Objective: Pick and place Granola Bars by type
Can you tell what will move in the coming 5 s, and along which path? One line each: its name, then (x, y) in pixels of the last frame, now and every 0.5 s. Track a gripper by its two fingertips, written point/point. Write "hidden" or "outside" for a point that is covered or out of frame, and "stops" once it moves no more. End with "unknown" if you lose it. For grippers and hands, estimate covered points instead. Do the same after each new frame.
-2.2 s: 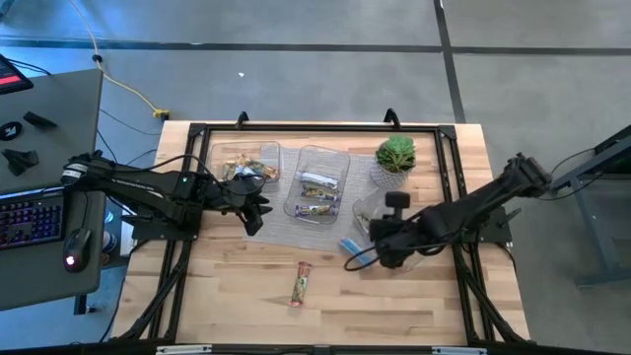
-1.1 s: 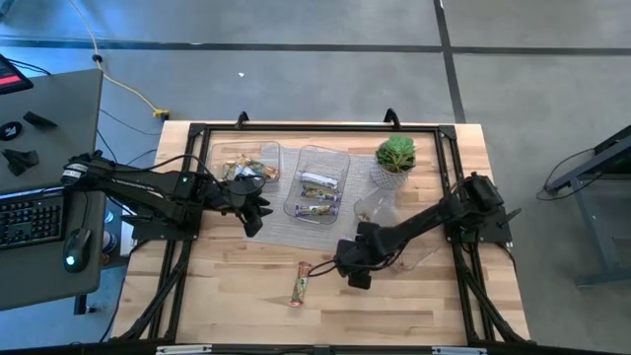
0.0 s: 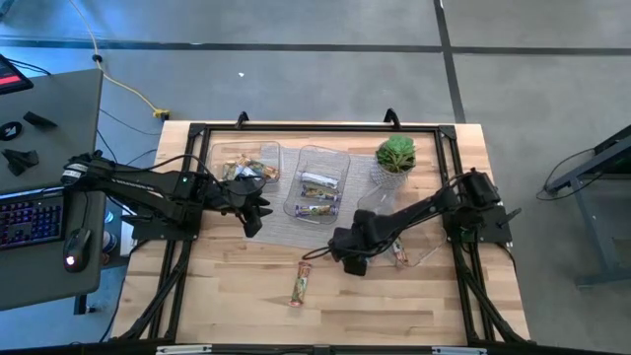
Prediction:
robot's left gripper: (270, 204)/(272, 211) (269, 204)/(272, 211) (269, 204)/(272, 211) (270, 204)/(272, 211) (270, 204)/(272, 211) (270, 204)/(272, 211) (269, 215)/(271, 222) (273, 263)/(270, 271) (299, 275)/(294, 282) (308, 280)/(303, 287) (307, 282)/(300, 288)
robot's right gripper: (351, 251)/(354, 239) (354, 254)/(355, 242) (358, 251)/(358, 247) (354, 249)/(355, 246) (402, 216)/(403, 214) (418, 230)/(420, 226) (404, 231)/(408, 222) (361, 218)/(365, 208) (345, 238)/(346, 228) stops

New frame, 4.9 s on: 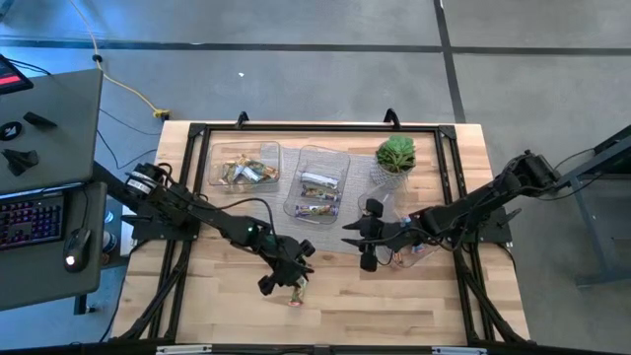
green and red granola bar: (301, 284) (301, 284) (301, 284) (301, 284) (301, 284) (302, 282) (322, 273) (349, 249) (371, 226) (385, 215) (389, 216)
robot's left gripper: (307, 282)/(301, 288) (302, 276)/(296, 282) (307, 278)/(294, 288) (310, 284)/(293, 291) (312, 281)/(295, 289) (308, 281)/(299, 287) (326, 269)/(320, 276) (342, 243)/(339, 251) (381, 210)/(382, 220) (391, 212)/(391, 221) (388, 206)/(389, 220)
robot's right gripper: (341, 239)/(342, 229) (341, 239)/(342, 230) (341, 240)/(342, 230) (341, 240)/(342, 230) (341, 241)/(342, 231) (341, 241)/(342, 231) (339, 236)/(340, 226) (347, 222)/(349, 211) (389, 199)/(389, 188) (384, 202)/(385, 191) (384, 202)/(385, 191)

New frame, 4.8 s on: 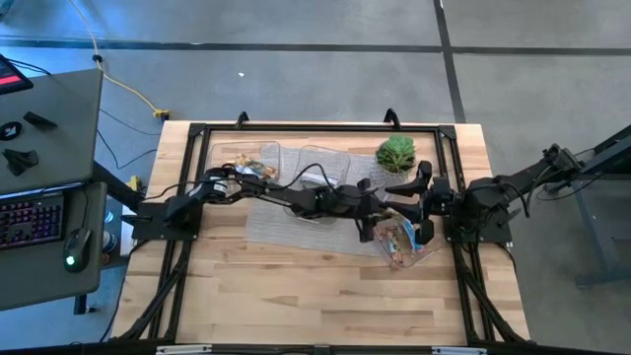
robot's left gripper: (389, 207)/(390, 217) (382, 199)/(382, 215) (287, 169)/(290, 187) (239, 178)/(241, 193) (241, 190)/(241, 206) (250, 201)/(251, 215) stops
robot's right gripper: (384, 202)/(385, 191) (387, 202)/(388, 192) (409, 197)/(409, 187) (413, 201)/(412, 191) (403, 203)/(404, 194) stops

